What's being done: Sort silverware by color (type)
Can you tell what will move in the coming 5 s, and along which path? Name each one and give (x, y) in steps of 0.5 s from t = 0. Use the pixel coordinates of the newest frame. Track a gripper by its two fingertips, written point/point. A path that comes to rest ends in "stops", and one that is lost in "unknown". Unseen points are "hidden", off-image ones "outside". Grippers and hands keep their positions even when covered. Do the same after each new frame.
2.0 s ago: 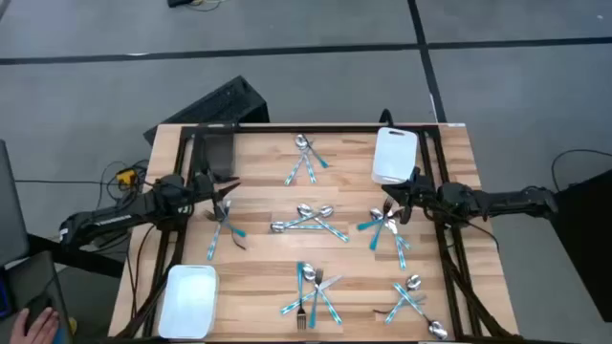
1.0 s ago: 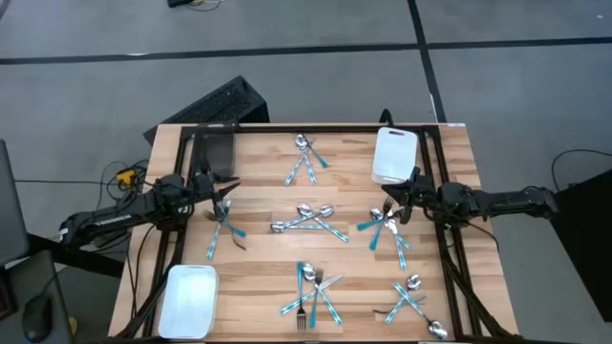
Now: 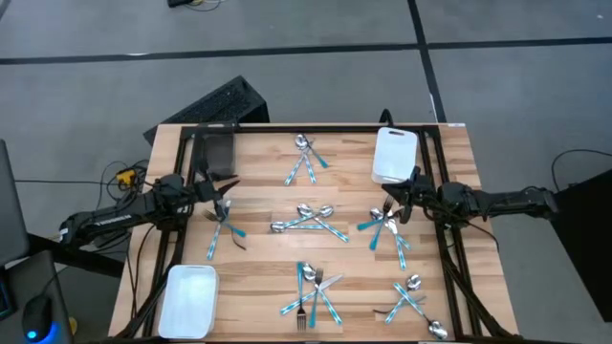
fork with solid teal handle: (315, 152) (315, 152) (315, 152) (315, 152) (315, 152) (315, 152) (316, 153) (317, 154) (327, 162) stops
robot's left gripper: (238, 177)/(239, 181) (239, 179)/(240, 183) (233, 166)/(235, 169) (232, 163)/(234, 166) (235, 170)/(237, 173) (231, 165)/(233, 167) (227, 160)/(229, 163) stops
robot's right gripper: (382, 186)/(382, 186) (383, 174)/(383, 174) (368, 148)/(369, 147) (340, 149)/(341, 148) (315, 152)/(321, 146) (314, 154)/(318, 149) (323, 161)/(326, 157) (328, 175)/(330, 173) (338, 183)/(339, 181) (333, 177)/(340, 170) (338, 175)/(338, 174)

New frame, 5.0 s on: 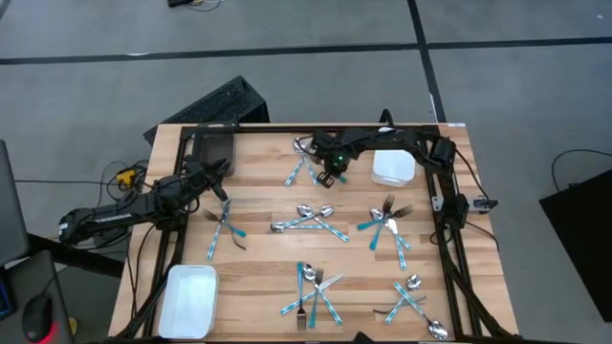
robot's right gripper: (338, 175)/(338, 174) (340, 178)/(340, 178) (336, 165)/(336, 165) (339, 160)/(340, 159) (344, 160)/(344, 159) (357, 160)/(357, 160) (371, 156)/(372, 156) (358, 154)/(360, 152) (337, 160)/(341, 156) (331, 166)/(335, 162) (335, 171)/(336, 170)

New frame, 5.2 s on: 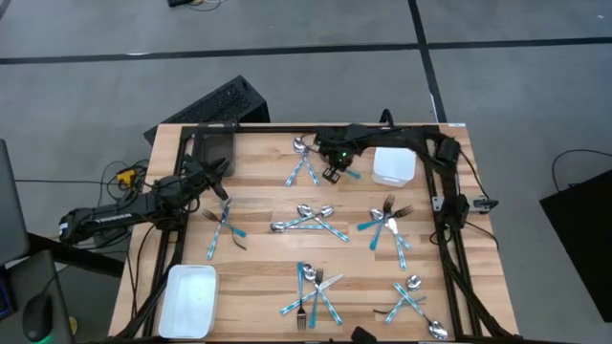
fork with solid teal handle: (340, 166) (359, 163) (378, 160) (393, 158) stops
robot's left gripper: (226, 160)/(229, 162) (227, 160)/(229, 163) (232, 165)/(234, 168) (231, 163)/(234, 167) (232, 164)/(234, 167) (240, 179)/(241, 183) (238, 186)/(238, 190) (242, 193)/(242, 196) (246, 192)/(247, 196) (242, 183)/(244, 187) (240, 181)/(243, 184)
robot's right gripper: (338, 167)/(338, 167) (346, 151)/(346, 151) (365, 157)/(365, 157) (390, 149)/(391, 149) (388, 159)/(397, 155) (376, 187)/(384, 180) (383, 209)/(389, 202) (393, 207)/(399, 203) (391, 230)/(395, 227) (406, 228)/(409, 224) (403, 211)/(408, 208)

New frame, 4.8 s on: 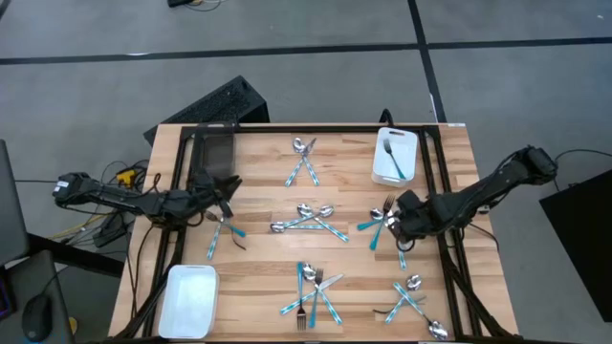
spoon with patterned blue handle: (391, 228) (391, 228) (391, 227) (395, 225) (405, 220) (366, 202) (333, 190) (320, 186) (312, 184) (309, 183) (267, 161)
fork with solid teal handle: (381, 224) (381, 224) (381, 224) (377, 228) (360, 249) (355, 255) stops
fork with solid teal handle: (385, 218) (385, 218) (385, 218) (377, 223) (351, 245) (344, 251) stops
robot's left gripper: (240, 178)/(242, 180) (240, 181)/(243, 183) (240, 181)/(243, 184) (240, 179)/(243, 182) (242, 179)/(244, 182) (250, 184)/(252, 188) (272, 176)/(278, 187) (286, 172)/(290, 182) (286, 172)/(290, 182) (287, 172)/(287, 174) (256, 155)/(256, 155)
robot's right gripper: (403, 214)/(408, 211) (383, 217)/(387, 213) (389, 227)/(392, 222) (395, 226)/(396, 225) (405, 222)/(406, 221) (360, 200)/(361, 199) (327, 184)/(328, 182) (311, 180)/(312, 179) (307, 178)/(308, 177) (306, 179)/(306, 177) (308, 189)/(314, 182)

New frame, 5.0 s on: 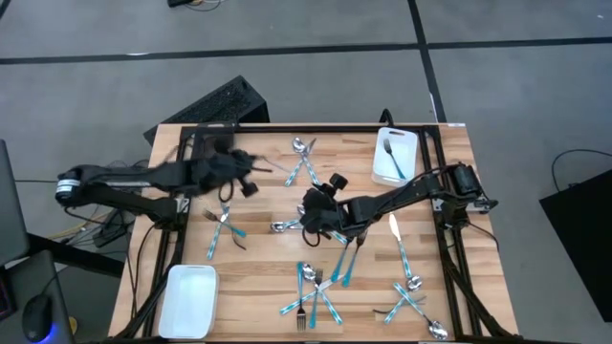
spoon with patterned blue handle: (267, 161) (220, 136) (213, 144) (214, 154) stops
robot's left gripper: (256, 155)/(256, 155) (214, 133)/(214, 133) (207, 134)/(207, 134) (208, 138)/(209, 139) (208, 129)/(214, 135) (245, 155)/(249, 161) (261, 181)/(263, 189) (270, 188)/(272, 197) stops
robot's right gripper: (308, 189)/(314, 182) (308, 195)/(313, 188) (308, 199)/(313, 191) (309, 201)/(314, 194) (321, 203)/(326, 197) (342, 207)/(348, 201) (360, 223)/(365, 217) (397, 249)/(403, 243) (401, 255)/(407, 249) (401, 245)/(408, 241) (403, 252)/(409, 247)

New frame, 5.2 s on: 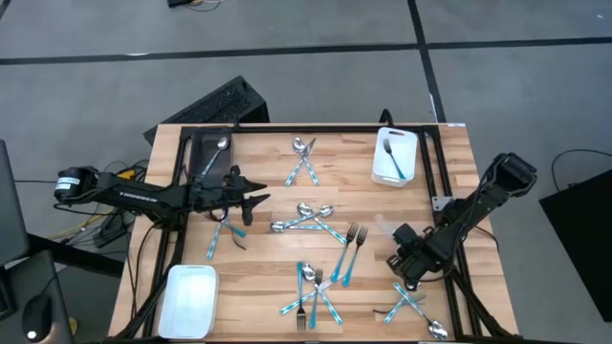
knife with patterned blue handle: (396, 243) (383, 227) (363, 202) (344, 196) (342, 191) (338, 189) (334, 186) (298, 186) (235, 193) (217, 232) (207, 275)
robot's left gripper: (268, 187)/(270, 194) (266, 187)/(269, 195) (282, 198)/(283, 206) (308, 196)/(309, 206) (322, 184)/(323, 195) (326, 171)/(329, 181) (327, 172)/(328, 175) (301, 179)/(301, 179) (230, 177)/(230, 177) (219, 218)/(219, 218) (206, 267)/(206, 267)
robot's right gripper: (404, 252)/(407, 250) (390, 231)/(391, 230) (364, 209)/(365, 208) (345, 200)/(346, 198) (343, 195)/(344, 194) (342, 193)/(343, 192) (342, 190)/(343, 189) (336, 197)/(339, 194) (337, 191)/(340, 188) (340, 195)/(343, 192) (339, 196)/(342, 193)

